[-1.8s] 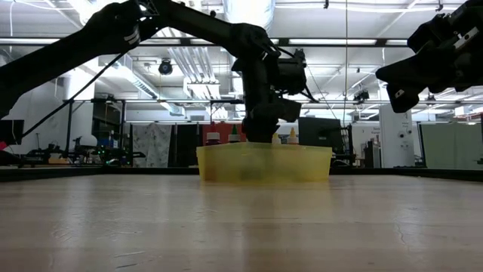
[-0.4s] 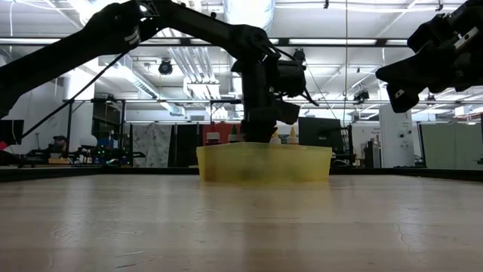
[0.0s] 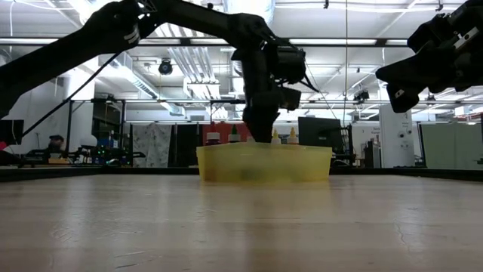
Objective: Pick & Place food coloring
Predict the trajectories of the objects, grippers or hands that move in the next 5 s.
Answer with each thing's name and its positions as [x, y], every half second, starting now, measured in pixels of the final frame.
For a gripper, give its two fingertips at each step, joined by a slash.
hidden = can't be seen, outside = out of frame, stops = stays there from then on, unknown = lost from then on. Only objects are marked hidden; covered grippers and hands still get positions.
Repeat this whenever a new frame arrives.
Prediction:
robot's left gripper: [262, 149]/[264, 148] [266, 124]/[269, 122] [281, 108]/[284, 104] [290, 102]/[293, 98] [291, 101]/[293, 97] [267, 78]/[269, 72] [230, 57]/[233, 52] [221, 32]/[221, 32] [226, 20]/[226, 20] [227, 20]/[227, 20] [213, 0]/[213, 0]

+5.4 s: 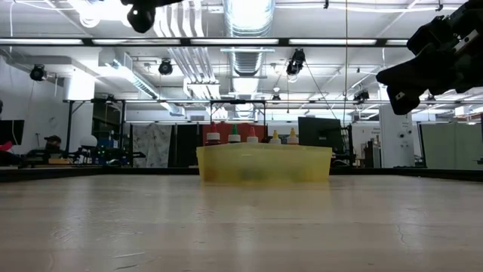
robot's left gripper: outside outside [114, 11]/[114, 11] [114, 41]/[114, 41] [115, 54]/[115, 54] [113, 63]/[113, 63] stops

